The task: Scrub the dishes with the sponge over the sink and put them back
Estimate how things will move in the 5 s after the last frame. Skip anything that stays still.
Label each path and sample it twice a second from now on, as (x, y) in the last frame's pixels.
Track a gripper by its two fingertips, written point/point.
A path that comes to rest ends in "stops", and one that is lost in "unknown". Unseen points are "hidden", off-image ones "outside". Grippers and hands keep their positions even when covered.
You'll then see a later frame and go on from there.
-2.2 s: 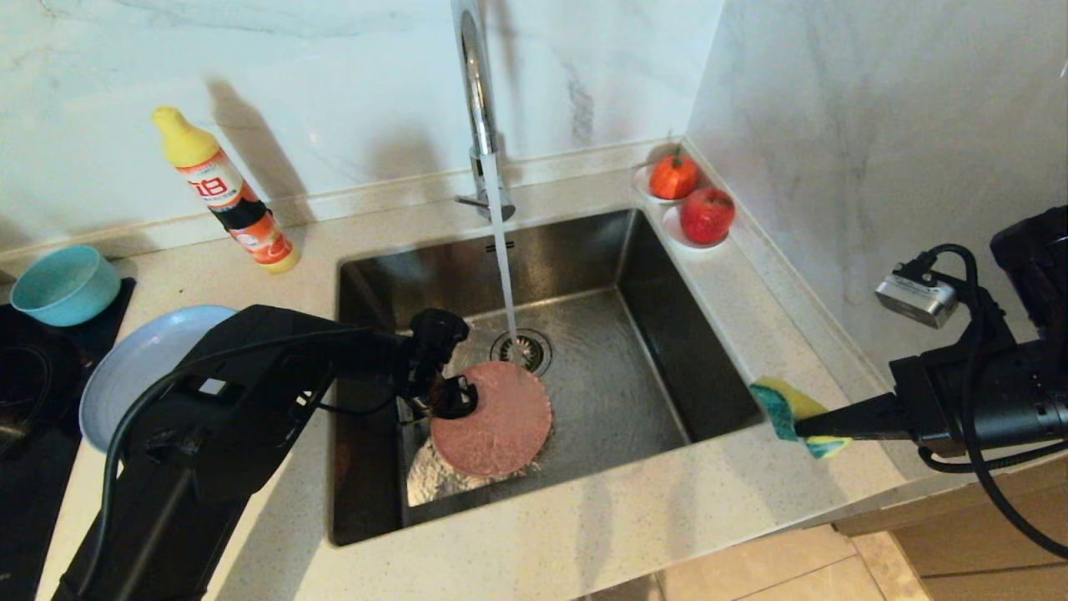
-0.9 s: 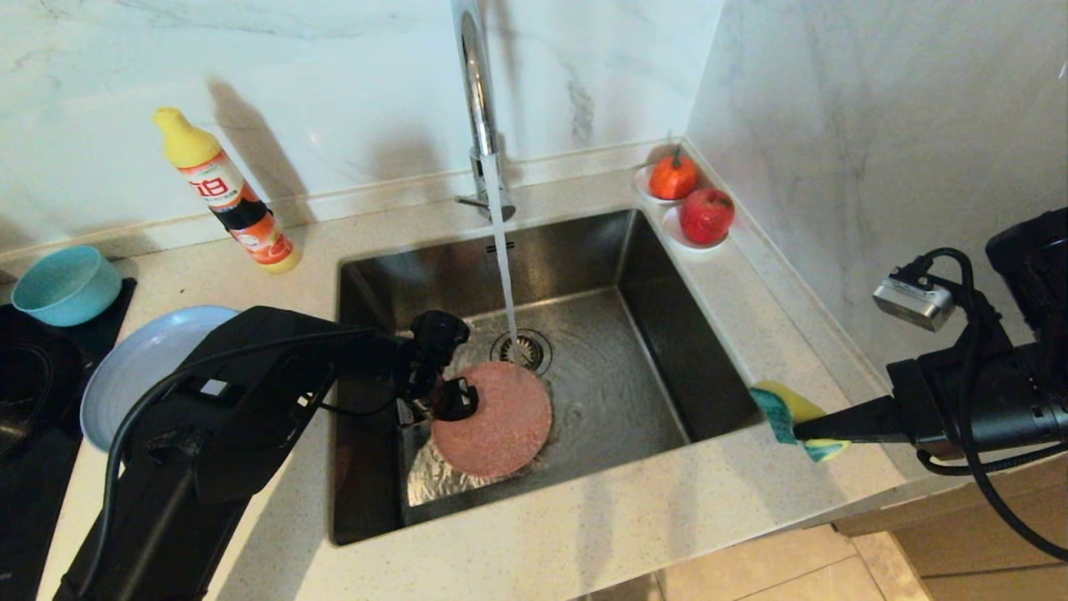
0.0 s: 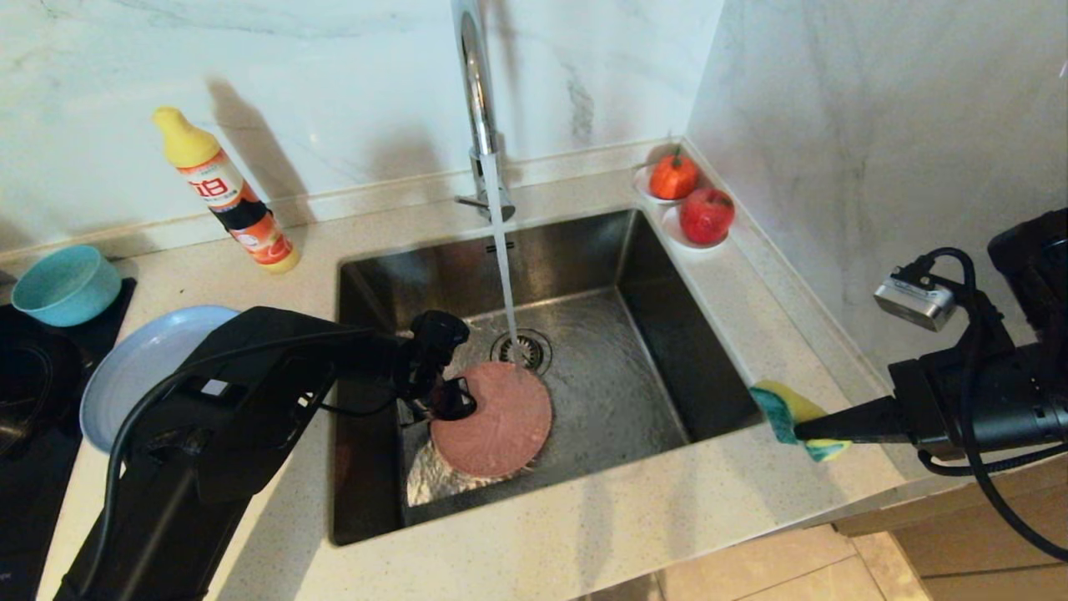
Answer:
robot's left gripper: (429, 417)/(457, 409) (440, 413)/(447, 411) (439, 413)/(446, 411) (439, 414)/(446, 412) (435, 423)/(437, 422) (431, 416)/(432, 416) (432, 410)/(433, 410) (438, 408)/(438, 408) (432, 398)/(434, 398) (419, 386)/(420, 386) (409, 372)/(410, 371)
robot's right gripper: (808, 432)/(809, 432) (809, 430)/(810, 431) (810, 431)/(810, 432) (810, 430)/(811, 431) (812, 430)/(812, 431) (815, 430)/(815, 431) (819, 430)/(819, 431) (820, 434)/(821, 434) (822, 439)/(822, 439) stops

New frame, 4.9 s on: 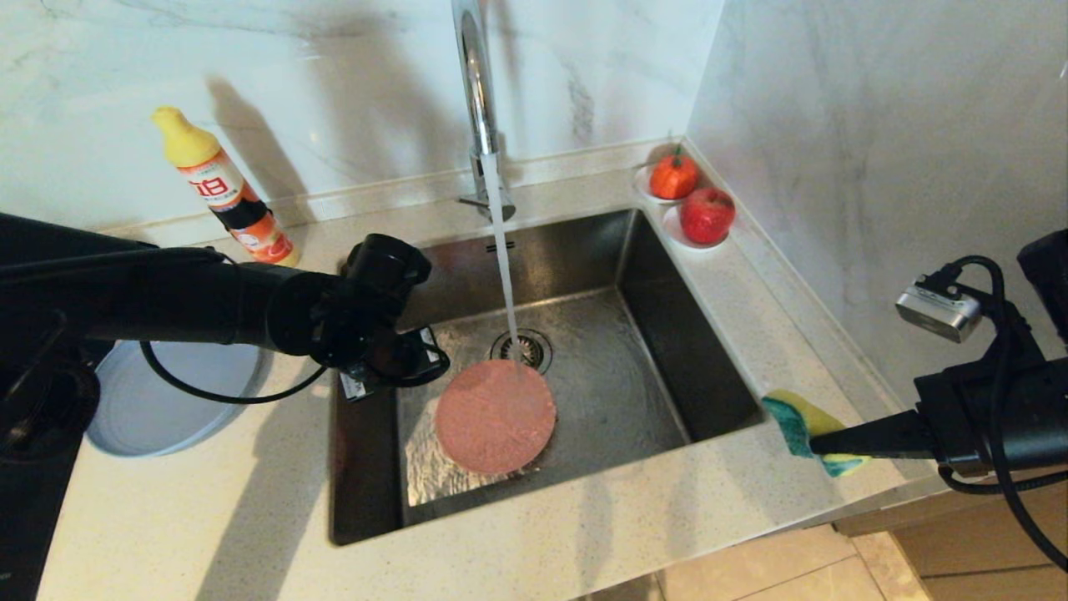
robot's left gripper: (413, 375)/(414, 375) (402, 361)/(403, 360) (405, 383)/(406, 383) (417, 388)/(418, 388) (426, 382)/(427, 382) (434, 382)/(435, 381) (435, 386)/(436, 386) (418, 390)/(451, 380) (410, 392)/(463, 376) stops

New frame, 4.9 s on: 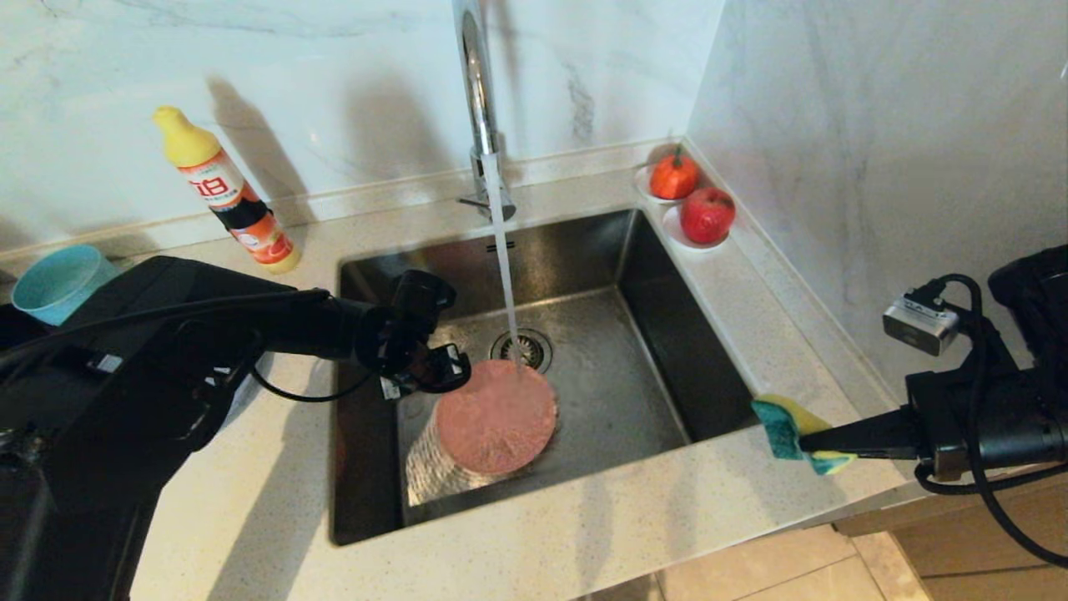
robot's left gripper: (407, 392)/(467, 373) (414, 390)/(472, 371) (410, 392)/(467, 373) (413, 394)/(469, 375) (415, 399)/(471, 382) (420, 401)/(476, 386) (424, 402)/(480, 389) (429, 399)/(484, 387) (431, 398)/(485, 385) stops

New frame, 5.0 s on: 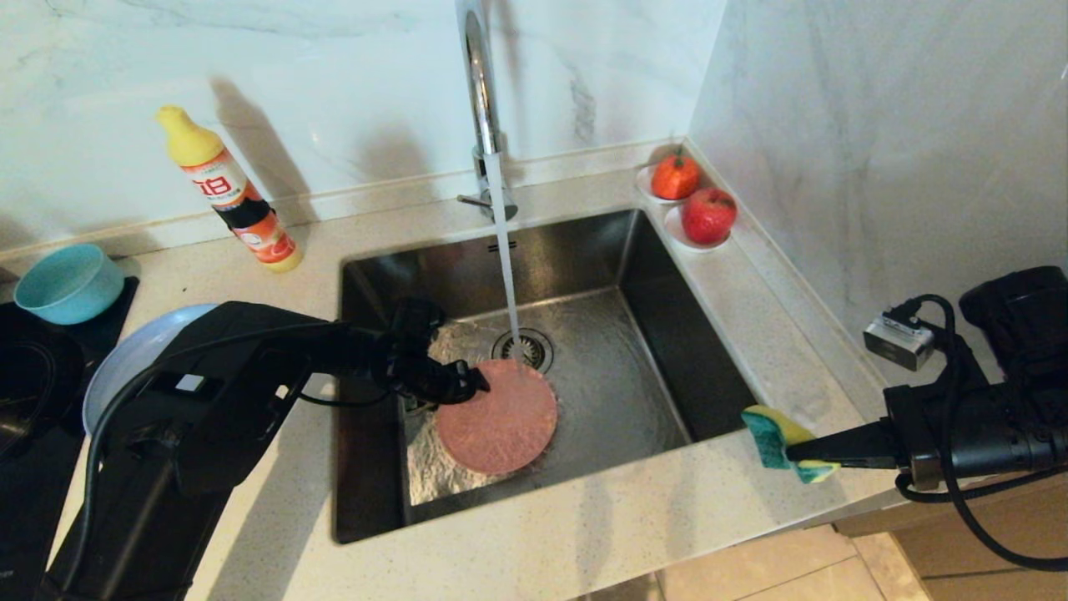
pink plate: (496, 416) (496, 416) (496, 416) (496, 416) (497, 416) (502, 415) (515, 412) (522, 411) (522, 410) (521, 407) (520, 398)
robot's left gripper: (436, 405)/(487, 387) (439, 401)/(490, 383) (442, 399)/(493, 380) (443, 401)/(494, 382) (443, 401)/(494, 383) (445, 402)/(492, 385) (464, 397)/(473, 393) stops

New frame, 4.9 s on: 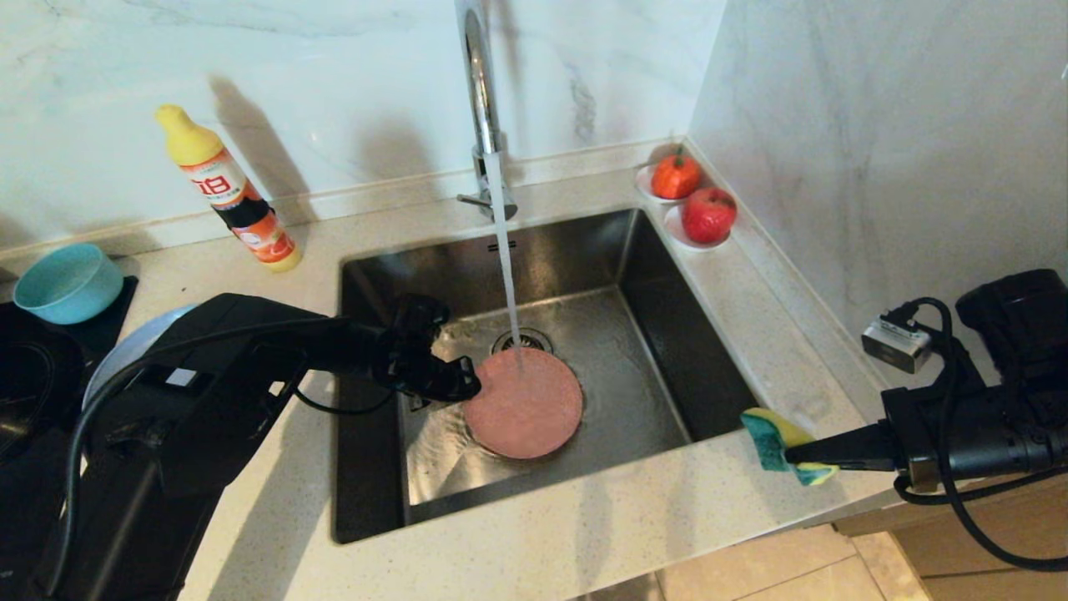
pink plate: (521, 402) (517, 388) (512, 374) (504, 361) (493, 346) (481, 326) (467, 304) (451, 297) (432, 287) (413, 275) (392, 267)
yellow and green sponge: (788, 446) (788, 451) (788, 453) (788, 453) (788, 455) (789, 463) (792, 469) (800, 467) (810, 470) (820, 476) (823, 482)
robot's left gripper: (467, 393)/(468, 392) (465, 380)/(466, 380) (457, 368)/(457, 368) (448, 355)/(449, 355) (437, 340)/(437, 340) (420, 317)/(421, 316) (406, 296)/(407, 296) (386, 287)/(387, 287) (358, 281)/(359, 281) (334, 260)/(336, 260) (311, 249)/(312, 249)
robot's right gripper: (807, 452)/(807, 453) (805, 454)/(805, 455) (808, 459)/(808, 459) (809, 459)/(809, 459) (809, 459)/(809, 460) (809, 466)/(809, 467) (812, 473)/(812, 474) (820, 470)/(820, 470) (832, 473)/(832, 474) (842, 482)/(842, 482) (844, 487)/(844, 487)

